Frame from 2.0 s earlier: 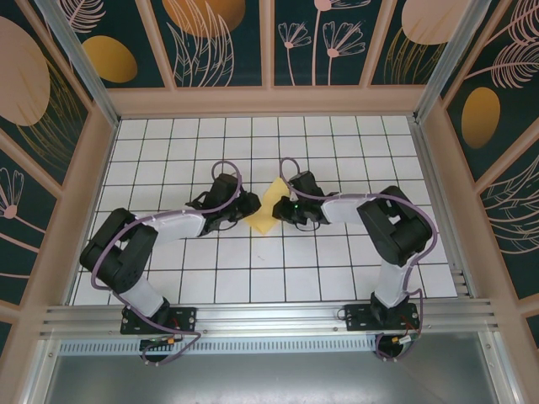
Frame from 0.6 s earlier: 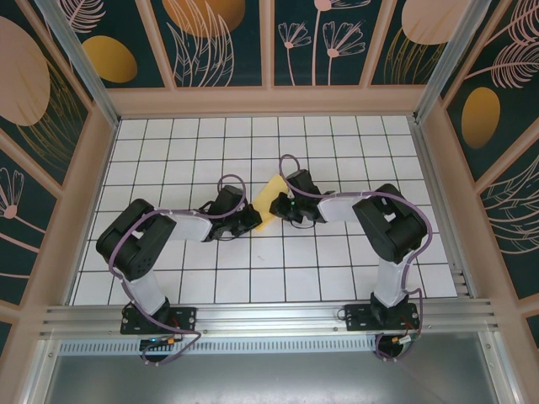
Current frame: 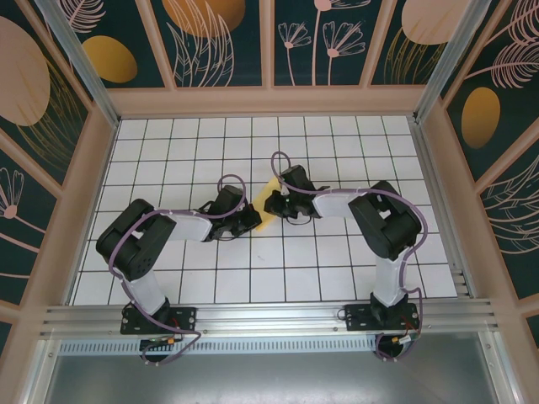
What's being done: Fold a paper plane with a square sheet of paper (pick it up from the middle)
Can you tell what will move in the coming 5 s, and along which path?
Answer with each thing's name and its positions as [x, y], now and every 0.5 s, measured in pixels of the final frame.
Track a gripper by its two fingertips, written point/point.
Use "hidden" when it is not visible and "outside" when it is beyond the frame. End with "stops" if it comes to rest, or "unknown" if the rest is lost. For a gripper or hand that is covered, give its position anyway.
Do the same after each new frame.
robot's left gripper: [260, 221]/[260, 221] [263, 218]/[265, 218] [264, 225]/[265, 224] [266, 218]/[267, 217] [264, 220]/[265, 219] [263, 221]/[264, 221] [263, 221]/[264, 221] [263, 221]/[263, 221] [263, 221]/[264, 220] [274, 209]/[275, 208] [275, 215]/[276, 215]
robot's right gripper: [266, 208]/[267, 209] [268, 210]/[269, 211] [268, 210]/[269, 210] [268, 210]/[269, 210] [269, 209]/[270, 209] [278, 203]/[278, 204] [294, 189]/[295, 190] [287, 185]/[288, 186] [282, 201]/[283, 202] stops

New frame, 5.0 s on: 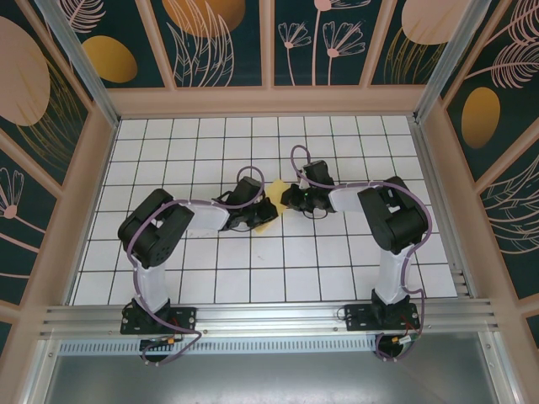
yellow sheet of paper: [270, 206] [264, 215] [264, 216] [263, 216] [261, 216] [259, 216] [257, 216] [264, 215] [271, 213] [268, 213] [259, 209]
robot's left gripper: [275, 216]/[276, 215] [270, 226]/[271, 226] [268, 230]/[269, 229] [264, 240]/[265, 240] [258, 239]/[261, 238] [226, 206]/[240, 199] [199, 216]/[220, 202] [201, 212]/[223, 198] [209, 210]/[229, 196] [215, 218]/[233, 204] [221, 224]/[238, 210]
robot's right gripper: [282, 202]/[283, 202] [282, 202]/[283, 202] [282, 203]/[283, 204] [281, 202]/[282, 203] [278, 198]/[280, 199] [265, 198]/[270, 199] [248, 225]/[251, 224] [271, 226]/[277, 224] [270, 208]/[282, 209] [263, 217]/[273, 220] [255, 209]/[265, 212]

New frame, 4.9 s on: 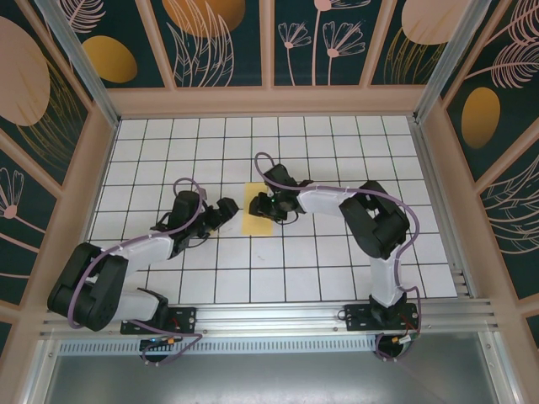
robot's left gripper: [219, 222]/[236, 208] [228, 228]/[243, 214] [231, 231]/[246, 217] [240, 231]/[255, 217] [247, 226]/[259, 212] [255, 215]/[265, 202] [247, 226]/[252, 220] [247, 219]/[248, 218] [250, 218]/[253, 215] [255, 212]/[263, 206] [258, 211]/[261, 209]
robot's right gripper: [253, 212]/[263, 214] [259, 187]/[268, 189] [263, 191]/[272, 193] [264, 191]/[272, 193] [264, 191]/[272, 193] [265, 191]/[272, 193] [265, 191]/[272, 193] [265, 191]/[272, 193] [266, 191]/[272, 193] [265, 191]/[272, 193] [271, 190]/[279, 193]

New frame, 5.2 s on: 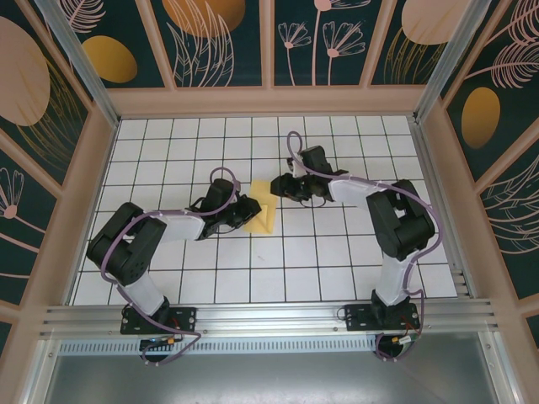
robot's right gripper: [271, 191]/[278, 193] [265, 204]/[271, 205] [266, 210]/[271, 211] [266, 209]/[268, 209] [270, 206]/[271, 207] [272, 207]/[273, 207] [275, 207]/[276, 207] [276, 207]/[277, 207] [275, 206]/[276, 206] stops

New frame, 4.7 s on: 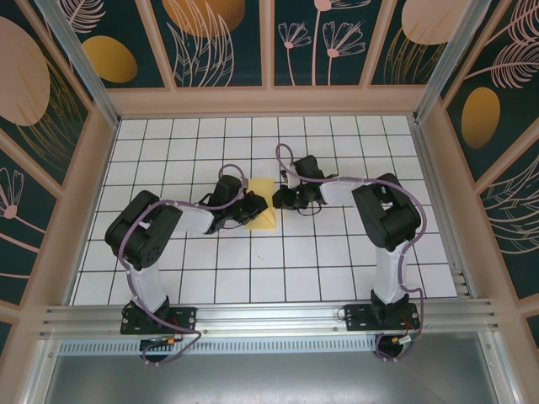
robot's right gripper: [273, 204]/[274, 204] [272, 204]/[273, 204] [272, 203]/[273, 203] [272, 203]/[273, 203] [272, 203]/[273, 203] [272, 203]/[273, 203] [275, 196]/[278, 197] [268, 217]/[269, 217] [271, 221]/[272, 221] [272, 222]/[273, 222] [275, 223]/[276, 223]

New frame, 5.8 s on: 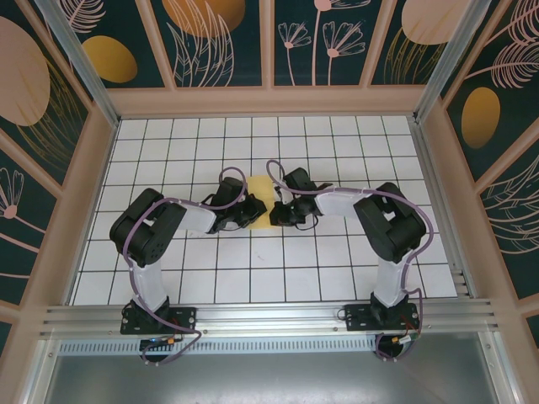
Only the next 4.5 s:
robot's left gripper: [264, 211]/[265, 210] [264, 210]/[265, 208] [258, 204]/[260, 203] [253, 200]/[255, 198] [242, 185]/[245, 183] [259, 196]/[261, 194] [262, 199]/[263, 199] stops
robot's right gripper: [272, 222]/[273, 222] [275, 222]/[276, 222] [275, 222]/[276, 222] [275, 222]/[276, 222] [275, 222]/[276, 222] [278, 220]/[279, 220] [276, 218]/[278, 218] [267, 205]/[269, 205] [266, 210]/[268, 210] [268, 211]/[269, 211]

